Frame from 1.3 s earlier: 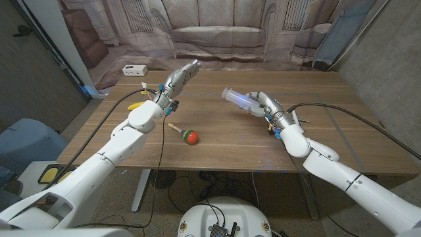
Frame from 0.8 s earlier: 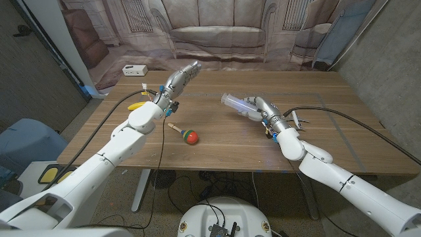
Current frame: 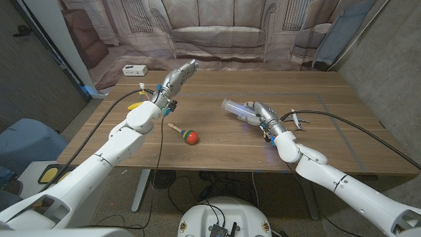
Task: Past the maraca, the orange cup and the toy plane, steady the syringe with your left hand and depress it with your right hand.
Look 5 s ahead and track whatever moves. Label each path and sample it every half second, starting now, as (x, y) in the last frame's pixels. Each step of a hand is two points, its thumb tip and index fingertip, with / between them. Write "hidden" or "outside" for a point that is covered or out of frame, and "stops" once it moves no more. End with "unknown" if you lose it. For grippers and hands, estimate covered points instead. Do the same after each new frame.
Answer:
clear plastic syringe: (243, 112) (243, 114) (243, 115) (243, 117) (242, 118) (242, 120) (242, 120) (240, 121) stops
left robot hand: (194, 70)/(194, 60) (188, 70)/(187, 59) (185, 72)/(184, 62) (183, 75)/(182, 65) (182, 76)/(182, 67) (182, 76)/(182, 68) (183, 75)/(182, 67) stops
right robot hand: (237, 117)/(243, 107) (237, 119)/(243, 108) (237, 121)/(243, 110) (238, 122)/(243, 112) (239, 124)/(243, 113) (239, 125)/(243, 114) (238, 126)/(242, 114) (237, 126)/(241, 115) stops

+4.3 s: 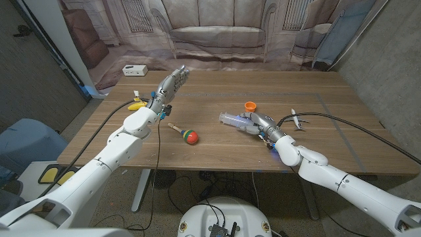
right robot hand: (236, 128)/(239, 116) (236, 128)/(239, 114) (235, 129)/(238, 113) (234, 127)/(238, 111) (234, 122)/(239, 108) (235, 117)/(240, 104) (236, 111)/(242, 99) (238, 105)/(244, 94) (244, 96)/(249, 89) (255, 91)/(255, 84) (260, 90)/(260, 80)

